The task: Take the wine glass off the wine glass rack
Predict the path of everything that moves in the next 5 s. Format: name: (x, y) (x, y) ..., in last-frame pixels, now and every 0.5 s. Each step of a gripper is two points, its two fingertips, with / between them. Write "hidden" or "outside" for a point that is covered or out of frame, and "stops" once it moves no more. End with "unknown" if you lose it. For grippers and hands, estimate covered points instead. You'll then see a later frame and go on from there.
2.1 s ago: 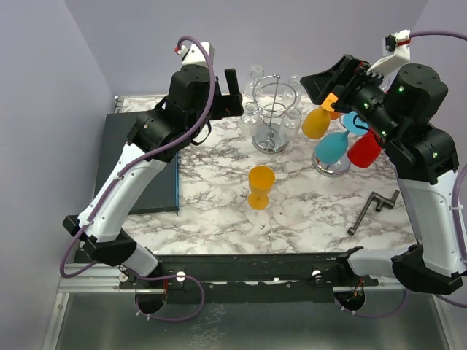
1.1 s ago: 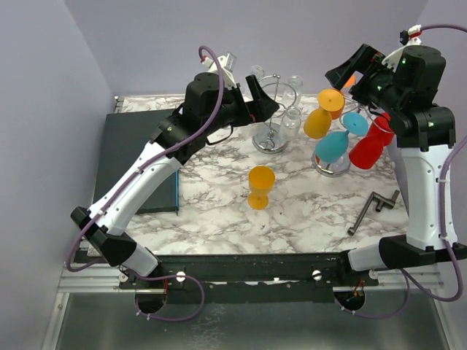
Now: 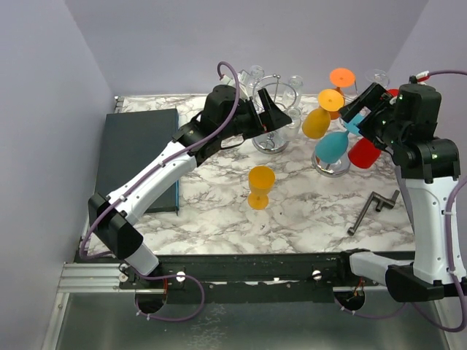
blue wine glass: (337, 142) (337, 142) (337, 142) (337, 142) (337, 142) (338, 141) (343, 140) (350, 141) (343, 142) (340, 138) (349, 136)
robot's left gripper: (270, 127)/(291, 120) (267, 128)/(288, 121) (266, 126)/(287, 120) (264, 126)/(285, 119) stops
robot's right gripper: (343, 110)/(365, 128) (347, 123)/(366, 143) (360, 105)/(377, 126) (352, 127)/(364, 143) (356, 125)/(363, 140) (359, 122)/(363, 135) (361, 126)/(362, 129) (361, 123)/(361, 123) (353, 126)/(353, 126) (353, 120)/(353, 120) (362, 117)/(362, 117)

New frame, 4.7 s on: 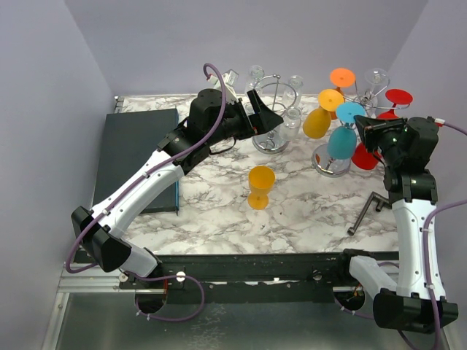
blue wine glass: (344, 136) (355, 136) (356, 145) (343, 153) (325, 145) (297, 123) (265, 103) (247, 96) (240, 94) (231, 92) (223, 86)
robot's left gripper: (261, 125)/(282, 119) (261, 125)/(282, 119) (261, 125)/(282, 119) (259, 128)/(281, 122) (238, 127)/(257, 119) (239, 126)/(251, 116) (233, 117)/(235, 104) (228, 114)/(227, 102) (229, 108)/(222, 99) (217, 98)/(217, 98) (212, 88)/(212, 88)
robot's right gripper: (358, 118)/(358, 118) (369, 119)/(369, 119) (372, 126)/(372, 126) (361, 138)/(361, 138) (341, 129)/(341, 129) (338, 97)/(338, 97) (283, 84)/(283, 84) (274, 72)/(274, 72) (269, 73)/(269, 73) (270, 73)/(268, 77) (285, 70)/(285, 93)

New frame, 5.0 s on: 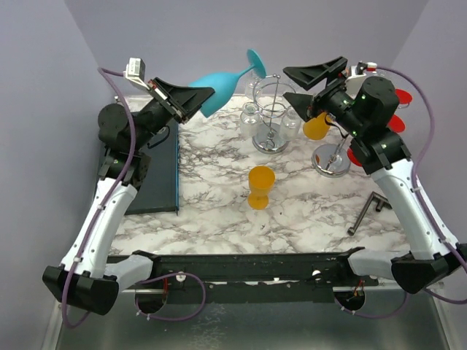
blue wine glass: (223, 86) (191, 120) (185, 144) (186, 155) (186, 157) (187, 158) (190, 157) stops
robot's left gripper: (212, 88)/(212, 88) (195, 115)/(195, 115) (197, 141)/(197, 141) (198, 151)/(198, 151) (198, 155)/(198, 155) (197, 156)/(199, 155) (195, 154)/(203, 153) (193, 148)/(205, 146) (196, 137)/(212, 136) (208, 136)/(225, 135) (219, 154)/(234, 155)
robot's right gripper: (286, 69)/(286, 93) (308, 68)/(325, 86) (297, 82)/(319, 95) (302, 90)/(324, 103) (305, 94)/(327, 107) (306, 95)/(328, 108) (307, 95)/(330, 108) (311, 94)/(334, 108) (325, 66)/(350, 82) (377, 78)/(399, 101) (391, 97)/(413, 123)

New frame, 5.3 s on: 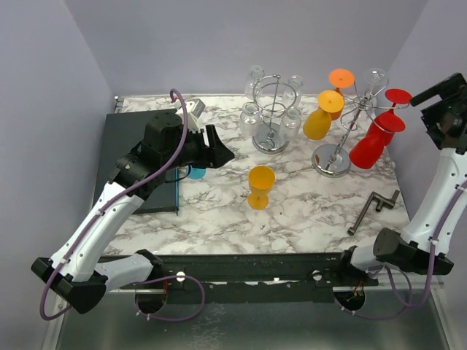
red wine glass: (372, 145) (373, 145) (374, 145) (374, 145) (376, 147) (381, 148) (379, 147) (373, 145) (375, 140) stops
robot's right gripper: (413, 101)/(429, 129) (404, 124)/(413, 148) (399, 124)/(402, 144) (400, 124)/(400, 135) (400, 128)/(400, 129) (401, 125)/(401, 125) (400, 124)/(400, 124) (393, 126)/(393, 126) (400, 121)/(400, 121) stops

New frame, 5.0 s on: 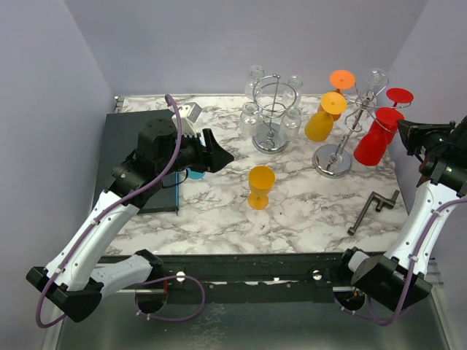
red wine glass: (376, 141) (381, 139) (382, 141) (380, 143) (380, 142) (381, 139) (382, 141) (383, 141) (385, 136) (395, 135) (401, 146)
yellow wine glass: (323, 120) (325, 126) (325, 126) (325, 127) (325, 127) (326, 127) (327, 129) stops
robot's right gripper: (401, 123)/(401, 123) (407, 122)/(407, 122) (407, 122)/(407, 122) (403, 125)/(403, 125) (402, 123)/(402, 123) (406, 121)/(406, 121) (408, 126)/(408, 126) (408, 124)/(408, 124) (411, 121)/(411, 121) (418, 119)/(418, 119) (429, 126)/(429, 126)

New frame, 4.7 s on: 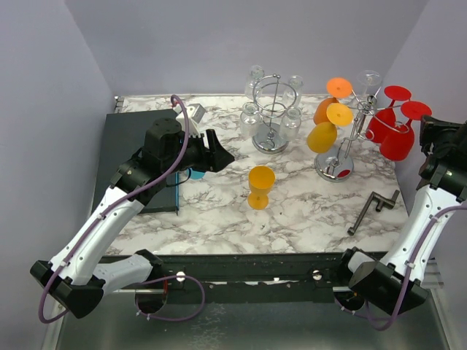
red wine glass: (401, 136) (401, 156) (385, 174) (362, 184) (337, 192) (312, 185) (292, 135) (269, 97) (248, 83) (239, 81) (231, 79)
robot's left gripper: (220, 156)/(235, 158) (222, 157)/(236, 159) (225, 159)/(239, 160) (223, 157)/(238, 158) (224, 150)/(239, 150) (216, 129)/(231, 126) (212, 121)/(226, 114) (221, 106)/(225, 96) (224, 96)/(221, 86) (224, 94)/(219, 85) (221, 89)/(217, 85)
robot's right gripper: (426, 118)/(426, 118) (425, 138)/(425, 138) (403, 155)/(403, 155) (377, 158)/(377, 158) (343, 165)/(343, 165) (318, 156)/(318, 156) (306, 118)/(306, 118) (293, 62)/(293, 62) (274, 51)/(274, 51) (271, 50)/(271, 50) (265, 49)/(265, 49)

